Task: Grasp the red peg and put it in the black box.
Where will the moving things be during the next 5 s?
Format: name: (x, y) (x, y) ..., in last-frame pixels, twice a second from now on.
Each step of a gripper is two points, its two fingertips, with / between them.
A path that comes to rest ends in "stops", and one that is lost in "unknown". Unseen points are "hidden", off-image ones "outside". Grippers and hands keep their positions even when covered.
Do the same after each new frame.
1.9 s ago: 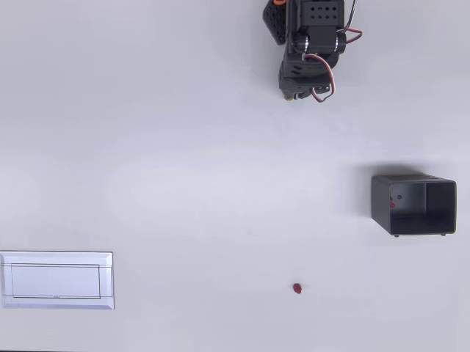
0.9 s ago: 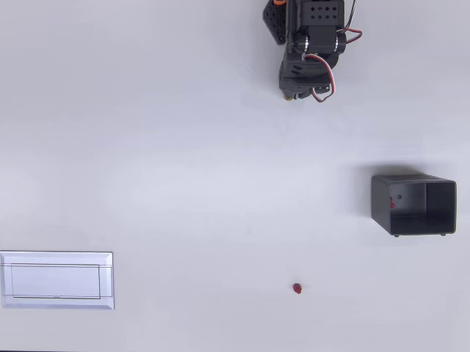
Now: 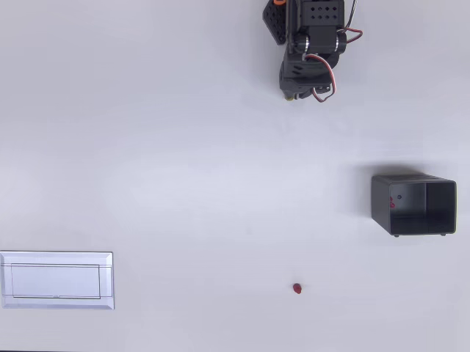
black robot gripper: (289, 99)/(296, 98) (288, 125)/(295, 123) (288, 148)/(297, 147) (290, 178)/(304, 178) (287, 212)/(305, 213) (286, 239)/(308, 240) (289, 260)/(311, 261) (291, 274)/(313, 275) (292, 282)/(314, 283) (292, 287)/(315, 288) (292, 291)/(313, 292)

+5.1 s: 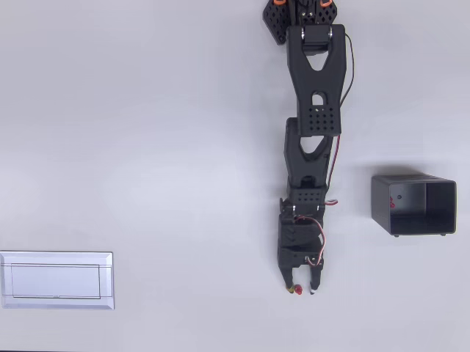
small red peg: (298, 290) (298, 290) (303, 284) (318, 269) (332, 254) (369, 246) (406, 239) (443, 231) (430, 214) (417, 197) (410, 187)
black robot gripper: (292, 292)/(312, 293) (291, 292)/(307, 292) (297, 286)/(308, 286) (311, 270)/(323, 270) (326, 254)/(337, 254) (363, 248)/(375, 246) (400, 242)/(413, 239) (437, 235)/(451, 231) (430, 228)/(450, 219) (423, 220)/(449, 206) (417, 216)/(440, 203)

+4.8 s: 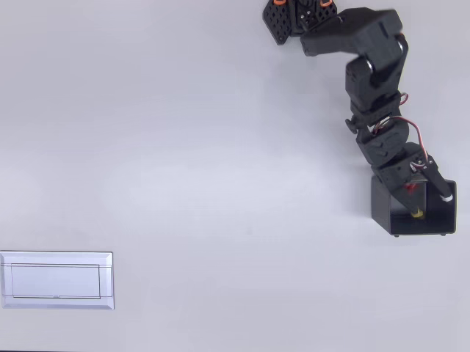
black robot gripper: (419, 216)/(448, 199) (413, 217)/(429, 210) (327, 155)/(337, 152) (291, 117)/(298, 115) (290, 104)/(296, 102) stops

